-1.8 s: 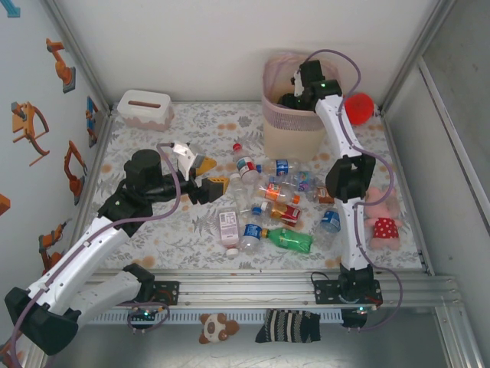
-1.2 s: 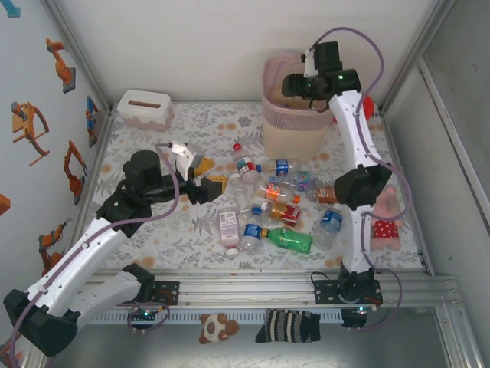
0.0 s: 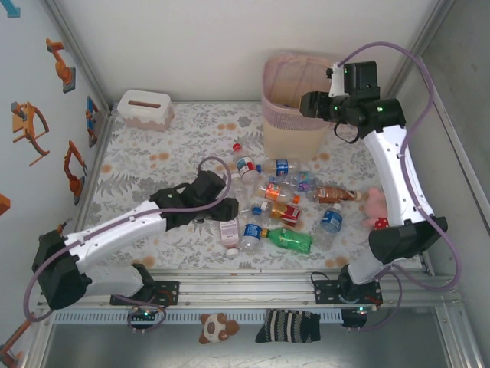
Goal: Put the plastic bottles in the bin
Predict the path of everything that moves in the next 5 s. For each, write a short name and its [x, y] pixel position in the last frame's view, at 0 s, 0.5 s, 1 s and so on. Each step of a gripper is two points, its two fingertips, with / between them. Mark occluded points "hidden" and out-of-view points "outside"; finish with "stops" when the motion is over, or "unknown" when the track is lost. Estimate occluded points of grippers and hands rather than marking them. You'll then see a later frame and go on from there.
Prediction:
clear square bottle with pink and purple label: [229, 231] [229, 231] [229, 231] [227, 230] [225, 220] [233, 191] [253, 173] [267, 182] [267, 182] [267, 180] [270, 170]
robot's left gripper: [215, 204]/[234, 207] [217, 225]/[239, 225] [219, 233]/[241, 231] [221, 235]/[240, 234] [216, 225]/[234, 224] [223, 188]/[239, 192] [248, 175]/[256, 192] [264, 180]/[265, 203] [266, 180]/[265, 203] [266, 180]/[266, 203] [255, 173]/[258, 202]
robot's right gripper: [304, 105]/[324, 107] [302, 116]/[322, 118] [302, 116]/[322, 119] [302, 122]/[321, 124] [302, 120]/[321, 123] [294, 118]/[308, 118] [275, 143]/[281, 128] [272, 182]/[270, 149] [267, 194]/[264, 166] [267, 192]/[264, 170] [267, 181]/[269, 159]

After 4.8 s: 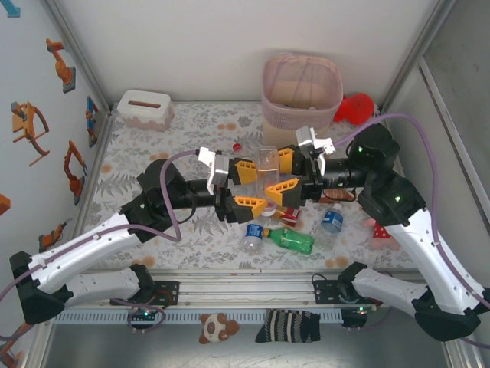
clear square bottle with pink and purple label: [267, 179] [277, 133] [298, 89] [314, 71] [311, 81] [309, 90] hidden hidden [305, 107] stops
robot's left gripper: [265, 175]/[265, 203] [242, 173]/[249, 200] [241, 177]/[250, 202] [240, 178]/[250, 202] [234, 181]/[244, 204] [229, 183]/[241, 205] [228, 186]/[240, 207] [226, 185]/[238, 206] [223, 184]/[236, 204] [218, 173]/[236, 186] [219, 173]/[240, 178]
robot's right gripper: [267, 190]/[265, 168] [268, 144]/[280, 127] [294, 77]/[316, 72] [308, 62]/[328, 62] [305, 74]/[323, 76] [302, 98]/[318, 99] [298, 105]/[314, 107] [297, 107]/[316, 110] [302, 92]/[322, 96] [314, 73]/[337, 77] [326, 93]/[350, 98]

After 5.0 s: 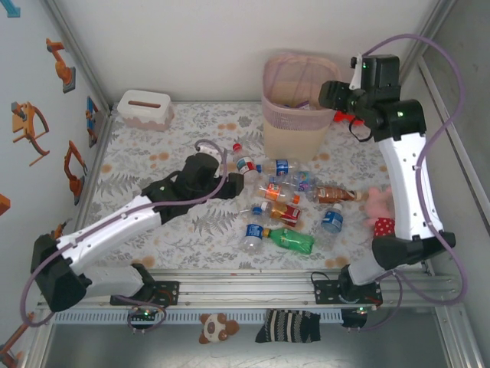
clear bottle with white cap and green-white label: [240, 195] [240, 195] [240, 195] [239, 195] [237, 194] [227, 181] [237, 162] [246, 155] [250, 151] [251, 149] [253, 146]
robot's left gripper: [219, 173]/[240, 178] [228, 188]/[247, 188] [233, 204]/[252, 203] [233, 211]/[248, 210] [231, 214]/[242, 213] [220, 202]/[232, 202] [228, 181]/[239, 185] [243, 175]/[252, 182] [245, 170]/[254, 178] [246, 169]/[254, 176] [246, 166]/[256, 174]
robot's right gripper: [326, 92]/[350, 97] [332, 121]/[357, 126] [334, 126]/[359, 131] [334, 127]/[358, 132] [333, 127]/[357, 132] [327, 126]/[350, 131] [307, 122]/[325, 127] [257, 139]/[276, 137] [243, 142]/[265, 138] [241, 140]/[262, 138] [243, 139]/[261, 138]

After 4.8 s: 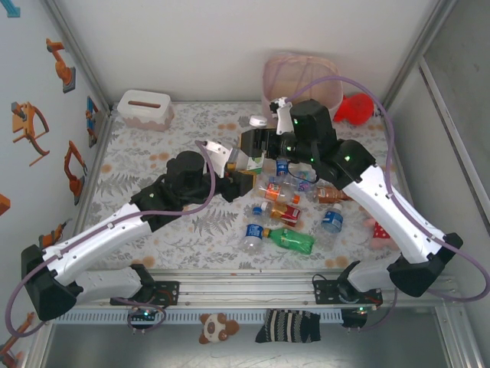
clear bottle with white cap and green-white label: [252, 148] [256, 144] [276, 103] [299, 75] [292, 87] [285, 98] [282, 101] hidden [282, 110] stops
robot's left gripper: [246, 167]/[255, 175] [245, 162]/[258, 173] [236, 162]/[250, 173] [228, 164]/[243, 175] [220, 166]/[236, 176] [210, 169]/[226, 179] [206, 171]/[223, 180] [208, 172]/[225, 181] [210, 175]/[229, 182] [217, 169]/[237, 172] [224, 169]/[242, 167]
robot's right gripper: [242, 139]/[261, 138] [245, 134]/[263, 134] [264, 94]/[285, 94] [289, 64]/[310, 65] [277, 81]/[295, 82] [270, 104]/[286, 104] [269, 107]/[285, 109] [269, 106]/[289, 109] [283, 79]/[306, 82] [304, 97]/[330, 99] [326, 133]/[353, 135]

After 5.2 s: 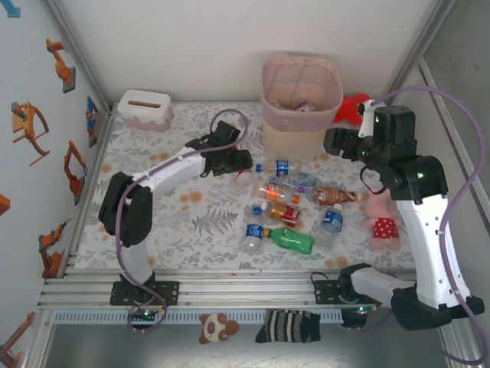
clear bottle with red cap and red label: [240, 165] [240, 165] [240, 166] [239, 166] [239, 166] [239, 166] [234, 157] [240, 136] [256, 135] [260, 138] [255, 137]
robot's left gripper: [227, 167]/[247, 163] [229, 174]/[250, 168] [231, 180]/[250, 174] [231, 181]/[248, 175] [233, 184]/[251, 179] [235, 183]/[251, 180] [233, 180]/[247, 177] [237, 156]/[249, 159] [255, 152]/[261, 163] [264, 157]/[263, 173] [258, 156]/[257, 174]
robot's right gripper: [330, 135]/[359, 138] [332, 139]/[360, 142] [332, 139]/[360, 142] [331, 140]/[359, 143] [330, 141]/[357, 144] [331, 141]/[358, 144] [330, 140]/[357, 143] [316, 128]/[339, 129] [301, 115]/[316, 108] [273, 139]/[278, 114] [247, 159]/[249, 132]

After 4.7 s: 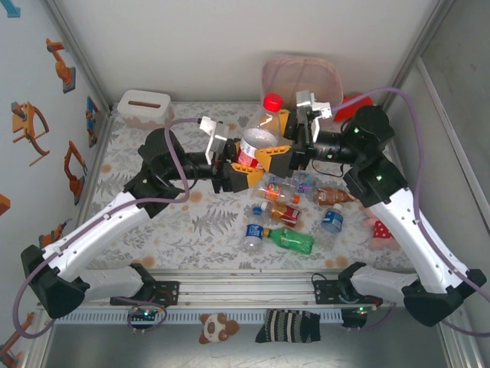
clear bottle with red cap and red label: [259, 139] [252, 136] [259, 122] [266, 107] [273, 92] [300, 73] [309, 74] [305, 88] [300, 103] [298, 105] [297, 104]
robot's left gripper: [263, 158]/[261, 175] [257, 154]/[257, 172] [252, 149]/[255, 170] [244, 147]/[250, 172] [233, 156]/[241, 181] [225, 161]/[235, 184] [220, 165]/[231, 187] [219, 167]/[230, 189] [220, 167]/[231, 189] [226, 165]/[239, 182] [231, 172]/[245, 183]
robot's right gripper: [257, 152]/[259, 124] [244, 160]/[245, 135] [242, 155]/[244, 135] [244, 145]/[249, 127] [261, 109]/[276, 96] [296, 76]/[314, 74] [297, 91]/[311, 90] [298, 110]/[312, 109] [297, 105]/[316, 104] [302, 95]/[322, 95] [311, 95]/[332, 96]

